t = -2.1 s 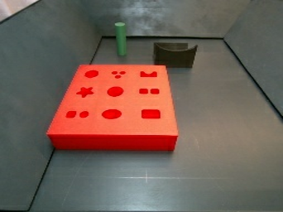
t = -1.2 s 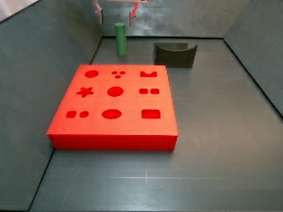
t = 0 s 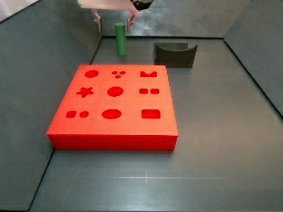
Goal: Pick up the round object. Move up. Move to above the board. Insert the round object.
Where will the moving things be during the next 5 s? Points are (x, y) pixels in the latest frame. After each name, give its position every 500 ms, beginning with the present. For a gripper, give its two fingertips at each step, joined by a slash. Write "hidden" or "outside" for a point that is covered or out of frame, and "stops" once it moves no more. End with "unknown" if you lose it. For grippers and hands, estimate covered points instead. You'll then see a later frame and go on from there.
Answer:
green cylinder peg: (121, 39) (115, 39) (115, 40) (116, 37) (114, 23) (101, 13) (92, 3) (92, 1) (103, 1) (117, 2) (131, 3)
gripper: (128, 33)/(104, 31) (121, 32)/(110, 32) (121, 32)/(110, 32) (122, 30)/(111, 30) (120, 15)/(109, 14) (105, 0)/(92, 1) outside outside outside outside outside

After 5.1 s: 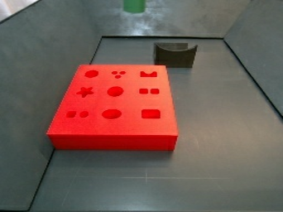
green cylinder peg: (134, 3) (126, 16) (120, 32) (119, 44) (118, 55) (117, 66) (115, 71) (113, 73) (112, 76) (112, 78) (112, 79)
gripper: outside outside (132, 21)/(111, 20) (136, 39)/(116, 38) (131, 46)/(112, 44) (128, 57)/(109, 55) (125, 61)/(107, 59) (122, 63)/(104, 61) (122, 67)/(105, 65) (122, 70)/(104, 68) (122, 69)/(104, 68)

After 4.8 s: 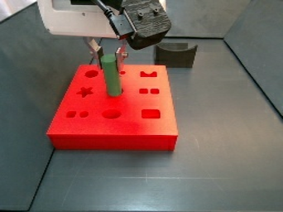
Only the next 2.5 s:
green cylinder peg: (112, 79) (111, 80) (114, 85) (118, 92) (116, 94) (113, 98)
red board with shaped holes: (115, 102) (115, 102) (116, 103) (119, 103) (117, 105) (114, 109)
gripper: (122, 69)/(104, 68) (121, 70)/(103, 70) (123, 76)/(106, 74) (128, 85)/(111, 82) (127, 85)/(111, 83) (123, 90)/(106, 88)

